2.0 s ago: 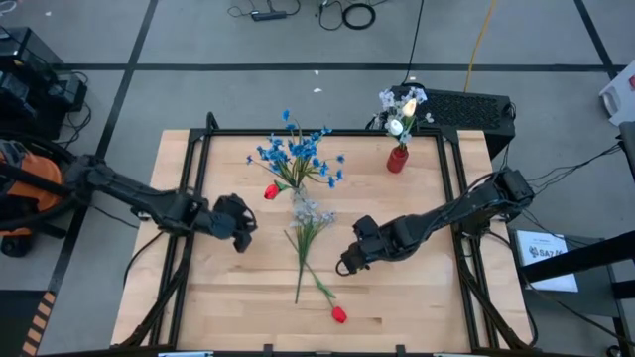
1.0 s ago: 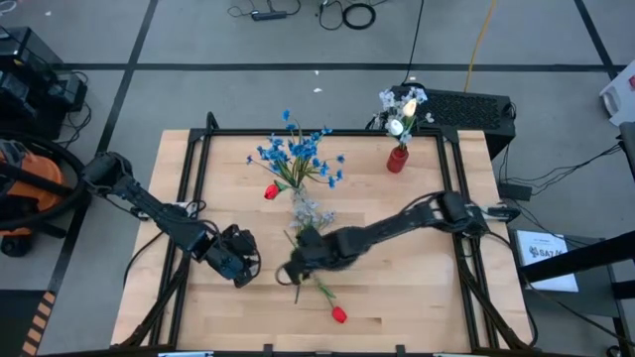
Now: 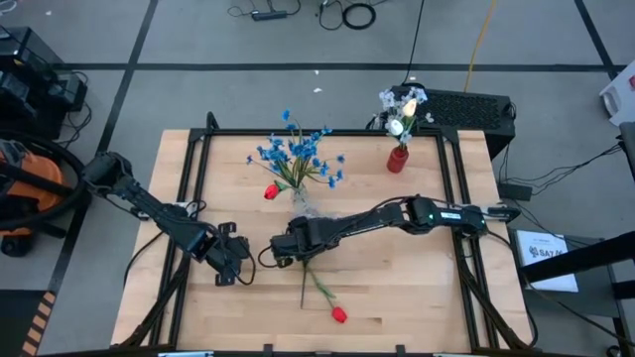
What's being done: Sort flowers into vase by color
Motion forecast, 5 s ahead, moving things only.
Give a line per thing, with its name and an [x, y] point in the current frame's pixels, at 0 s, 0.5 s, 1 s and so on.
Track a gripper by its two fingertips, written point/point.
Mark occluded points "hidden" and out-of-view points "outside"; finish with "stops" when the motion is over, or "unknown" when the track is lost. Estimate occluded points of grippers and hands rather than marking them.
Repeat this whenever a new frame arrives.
pale blue flower sprig: [310, 248] [311, 248] [311, 248] [310, 247] [310, 240] [323, 244] [360, 234] [398, 182] [432, 143] [444, 130] [444, 126]
robot's left gripper: [241, 254]/[241, 263] [242, 254]/[241, 263] [242, 254]/[241, 263] [242, 254]/[241, 263] [242, 254]/[242, 263] [243, 254]/[242, 263] [247, 248]/[247, 257] [261, 238]/[261, 247] [265, 216]/[268, 224] [265, 211]/[268, 218] [267, 212]/[270, 219]
robot's right gripper: [302, 252]/[303, 251] [316, 247]/[317, 247] [305, 252]/[319, 249] [298, 253]/[317, 248] [308, 252]/[309, 252] [323, 249]/[324, 248] [373, 262]/[374, 262] [375, 201]/[375, 201] [415, 154]/[415, 154] [419, 136]/[419, 136] [422, 129]/[422, 129]

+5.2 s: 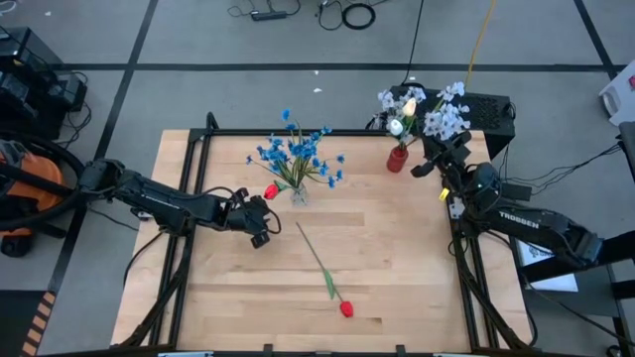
pale blue flower sprig: [443, 125] [433, 125] [422, 125] [411, 125] [408, 123] [405, 121] stops
red tulip: [326, 273] [326, 273] [326, 273] [326, 273] [326, 273] [326, 273] [326, 273] [326, 273] [327, 273] [327, 273] [344, 239]
robot's left gripper: [267, 212]/[270, 219] [267, 212]/[270, 219] [267, 212]/[270, 219] [268, 212]/[271, 219] [268, 212]/[271, 219] [268, 212]/[271, 219] [268, 214]/[271, 222] [288, 233]/[287, 242] [318, 248]/[312, 254] [319, 263]/[316, 265] [336, 237]/[336, 238]
robot's right gripper: [422, 128]/[422, 128] [418, 129]/[418, 129] [407, 136]/[407, 136] [405, 142]/[405, 142] [397, 143]/[401, 140] [396, 143]/[405, 136] [420, 154]/[426, 150] [438, 183]/[438, 183] [429, 187]/[429, 187] [427, 191]/[427, 191] [430, 198]/[430, 198]

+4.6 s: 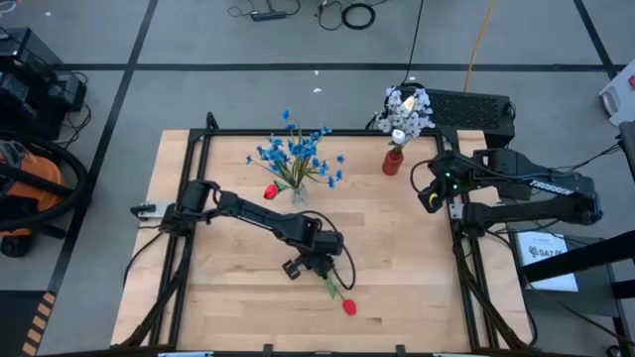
red tulip: [327, 273] [348, 231] [375, 213] [397, 193] [402, 185] [403, 184] [404, 186] [403, 185] [403, 184] [361, 189] [322, 185]
robot's left gripper: [317, 263]/[317, 263] [339, 229]/[339, 229] [362, 206]/[362, 206] [385, 203]/[385, 203] [388, 190]/[388, 190] [389, 192]/[389, 192] [389, 196]/[389, 196] [387, 196]/[387, 204] [350, 177]/[351, 186] [274, 167]/[275, 172] [247, 179]/[248, 184]
robot's right gripper: [427, 191]/[427, 191] [435, 200]/[435, 200] [429, 205]/[429, 205] [416, 200]/[416, 200] [399, 192]/[399, 191] [392, 194]/[394, 186] [391, 190]/[392, 189] [392, 190]/[392, 190] [390, 190]/[390, 190] [360, 201]/[360, 201] [317, 183]/[317, 183]

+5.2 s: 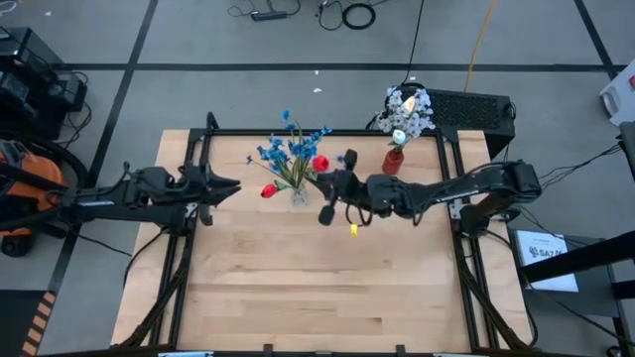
robot's left gripper: [241, 183]/[242, 188] [236, 185]/[236, 189] [236, 184]/[236, 188] [236, 184]/[236, 189] [236, 184]/[236, 189] [236, 185]/[236, 189] [250, 207]/[250, 212] stops
robot's right gripper: [307, 175]/[307, 175] [300, 166]/[300, 166] [299, 168]/[299, 168] [296, 178]/[297, 176] [301, 186]/[305, 176] [330, 194]/[331, 190] [342, 205]/[342, 205] [349, 212]/[349, 212] [364, 215]/[364, 215] [380, 218]/[380, 218] [393, 213]/[393, 213]

